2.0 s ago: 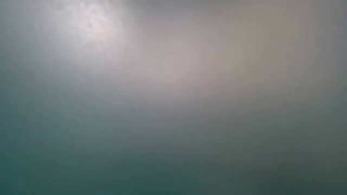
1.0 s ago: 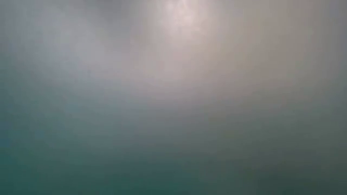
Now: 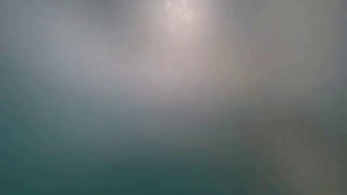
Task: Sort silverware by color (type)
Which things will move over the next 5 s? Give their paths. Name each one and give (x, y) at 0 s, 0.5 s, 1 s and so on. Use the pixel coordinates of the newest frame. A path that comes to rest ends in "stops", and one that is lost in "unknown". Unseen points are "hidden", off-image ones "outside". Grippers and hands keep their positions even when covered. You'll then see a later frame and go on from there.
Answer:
blurry beige object: (301, 154) (255, 171) (239, 165) stops

